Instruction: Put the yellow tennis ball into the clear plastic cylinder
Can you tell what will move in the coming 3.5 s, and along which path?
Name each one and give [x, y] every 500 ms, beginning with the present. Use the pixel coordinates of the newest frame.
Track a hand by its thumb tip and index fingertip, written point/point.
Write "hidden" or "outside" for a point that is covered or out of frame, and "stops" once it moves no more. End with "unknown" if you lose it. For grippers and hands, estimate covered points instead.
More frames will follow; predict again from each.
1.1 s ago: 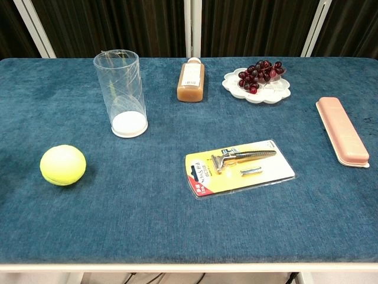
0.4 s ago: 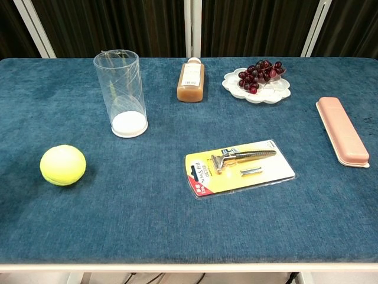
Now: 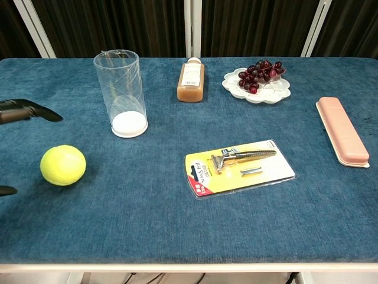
yellow tennis ball: [63, 165] [63, 165] [55, 153] [41, 86] [63, 20] [106, 34] [127, 114] [128, 115]
left robot hand: [17, 191]/[62, 119] [47, 199]/[88, 145] [53, 172]/[74, 138] [42, 106]/[60, 71] [66, 40]/[81, 7] [109, 54]/[116, 17] [103, 59]/[93, 12] outside

